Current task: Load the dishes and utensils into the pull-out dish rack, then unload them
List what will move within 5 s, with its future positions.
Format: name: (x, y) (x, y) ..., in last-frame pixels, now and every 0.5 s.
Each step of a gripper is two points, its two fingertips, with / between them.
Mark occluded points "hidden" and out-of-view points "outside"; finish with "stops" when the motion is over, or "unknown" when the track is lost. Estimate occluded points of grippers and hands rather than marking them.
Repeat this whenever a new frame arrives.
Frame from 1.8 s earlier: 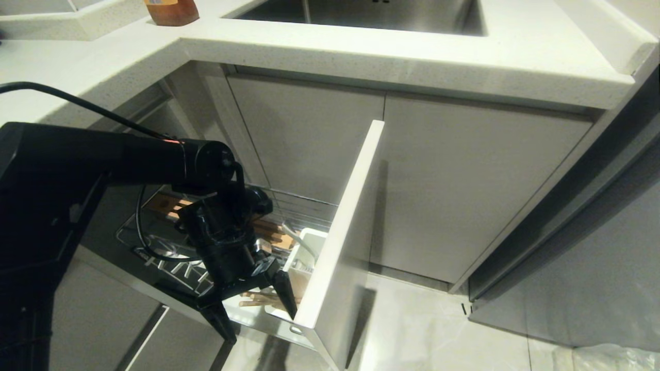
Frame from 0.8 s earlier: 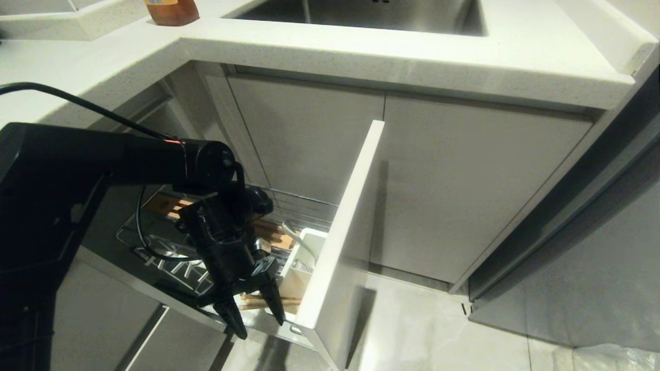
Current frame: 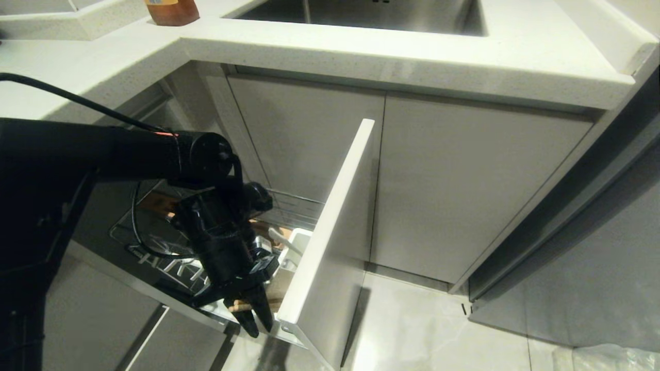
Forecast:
wooden chopstick: (264, 303) (257, 296) (241, 292) (231, 286) (219, 274) (180, 246) (121, 207) (85, 182) hidden hidden hidden
robot's left gripper: (258, 333)/(267, 330) (252, 326)/(261, 323) (236, 321)/(245, 318) (225, 312)/(234, 309) (216, 303)/(225, 300) (185, 282)/(194, 279) (91, 260)/(99, 258) outside outside stops

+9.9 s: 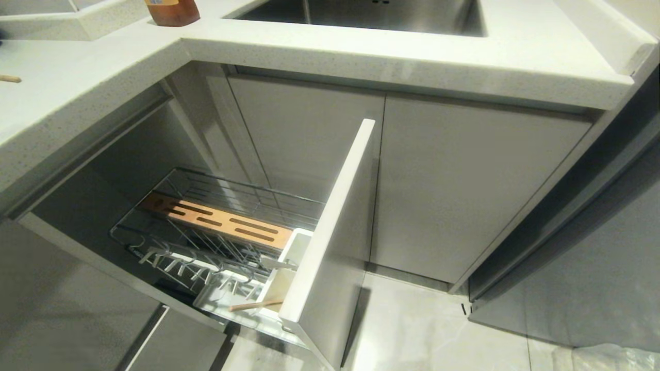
pull-out dish rack drawer: (260, 244) (260, 244) (260, 244) (260, 244) (260, 244) (255, 243) (242, 238) (223, 231) (193, 221) (164, 211) (155, 208)
robot's left gripper: outside outside (88, 129)/(87, 128) (258, 235)/(259, 234) (324, 291)/(325, 291) (330, 296)/(331, 296) (308, 283)/(309, 283) (256, 259)/(257, 259) (176, 220)/(177, 220) (103, 204)/(105, 204) (119, 203)/(121, 203)

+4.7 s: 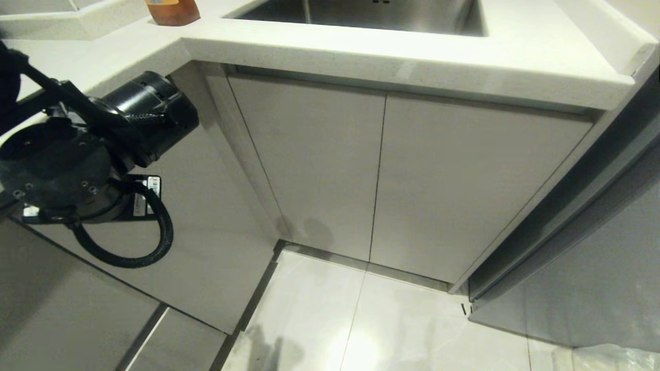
wooden chopstick: hidden hidden (4, 77) (4, 77) (4, 77) (4, 77) (18, 86) (36, 97) (71, 115) (102, 135) (123, 148)
pull-out dish rack drawer: (155, 208) (155, 208) (155, 208) (155, 208) (155, 208) (155, 208) (165, 214) (177, 220) (193, 235) (208, 251) (217, 262)
robot's left gripper: (107, 206)/(108, 206) (125, 198)/(126, 198) outside outside outside outside stops

